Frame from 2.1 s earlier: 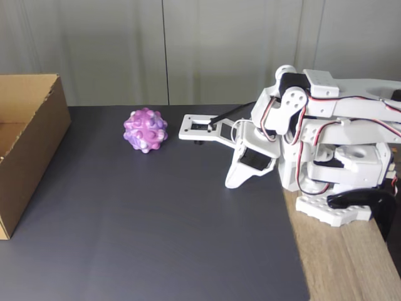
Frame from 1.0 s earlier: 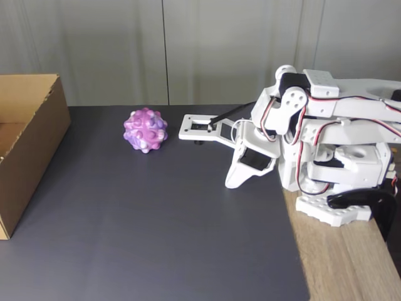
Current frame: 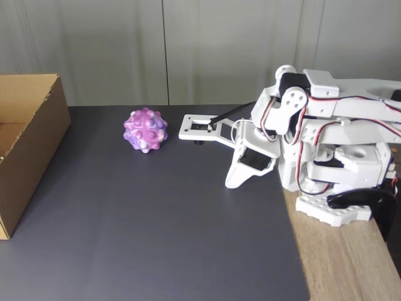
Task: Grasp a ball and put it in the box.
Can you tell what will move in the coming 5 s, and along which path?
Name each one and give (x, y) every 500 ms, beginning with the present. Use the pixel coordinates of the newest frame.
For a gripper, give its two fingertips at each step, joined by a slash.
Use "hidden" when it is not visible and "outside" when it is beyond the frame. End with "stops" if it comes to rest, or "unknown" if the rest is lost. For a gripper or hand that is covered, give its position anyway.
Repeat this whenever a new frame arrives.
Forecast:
pink and purple bumpy ball: (145, 130) (145, 130) (145, 130) (145, 130) (145, 130) (145, 130) (145, 130) (145, 130) (145, 130) (145, 128) (140, 120)
gripper: (144, 110)/(144, 110) (144, 110)/(144, 110) (145, 109)/(145, 109) (147, 85)/(147, 85) (154, 41)/(154, 41) outside outside outside/(114, 21) (107, 4)/(111, 47) (102, 26)/(108, 72) (98, 33)/(102, 73)

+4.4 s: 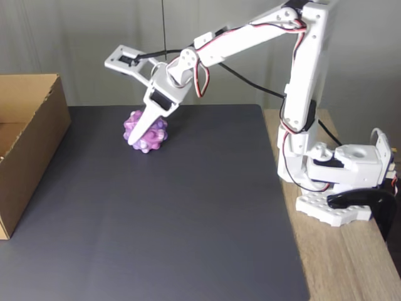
pink and purple bumpy ball: (145, 130) (141, 122) (137, 113) (123, 101) (72, 75) (21, 49) (0, 57) (5, 123) hidden (1, 143) (1, 147)
gripper: (102, 21)/(108, 66) (100, 33)/(105, 75) (95, 31)/(97, 52) outside/(78, 10) outside outside outside outside outside outside outside

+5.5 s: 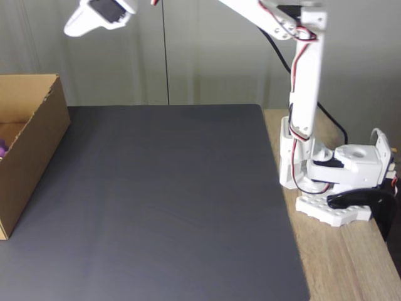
gripper: outside outside outside outside (144, 34)/(144, 34) (145, 62)/(145, 62) (147, 95)/(147, 95) stops

